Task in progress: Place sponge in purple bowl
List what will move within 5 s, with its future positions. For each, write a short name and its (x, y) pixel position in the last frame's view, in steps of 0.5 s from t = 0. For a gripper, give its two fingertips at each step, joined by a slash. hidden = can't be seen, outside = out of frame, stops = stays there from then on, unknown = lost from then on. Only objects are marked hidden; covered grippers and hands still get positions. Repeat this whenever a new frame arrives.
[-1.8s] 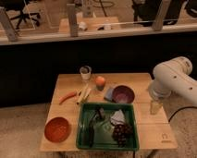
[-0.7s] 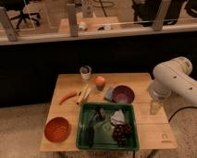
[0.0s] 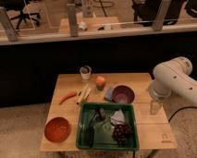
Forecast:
robot's right gripper: (152, 114)/(146, 92) (152, 114)/(146, 92) (152, 114)/(146, 92) (149, 109)/(141, 89) (145, 102)/(128, 87) (141, 98)/(121, 89) (140, 95)/(120, 87) (137, 89)/(116, 85) (136, 87)/(116, 84) (132, 81)/(112, 83) (125, 79)/(107, 82)

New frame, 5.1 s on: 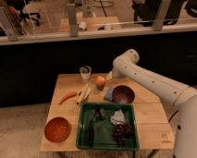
blue sponge: (110, 94) (110, 94) (110, 94) (110, 94) (110, 94) (110, 94) (111, 94) (112, 92) (112, 88) (115, 84) (118, 82)
robot's right gripper: (125, 79)/(107, 81) (124, 78)/(106, 82) (121, 78)/(105, 85) (119, 80)/(104, 88) (117, 82)/(104, 90) (118, 84)/(105, 92) (116, 87)/(106, 93) (112, 89)/(109, 91) (112, 83)/(109, 84) (113, 75)/(110, 77) (118, 76)/(114, 78)

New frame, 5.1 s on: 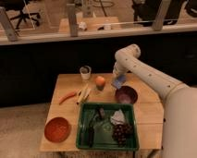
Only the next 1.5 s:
blue sponge: (119, 82) (124, 86) (125, 89) (125, 92)
robot's right gripper: (119, 77)/(115, 78) (123, 81)/(119, 82) (128, 82)/(118, 87) (132, 83)/(116, 90)

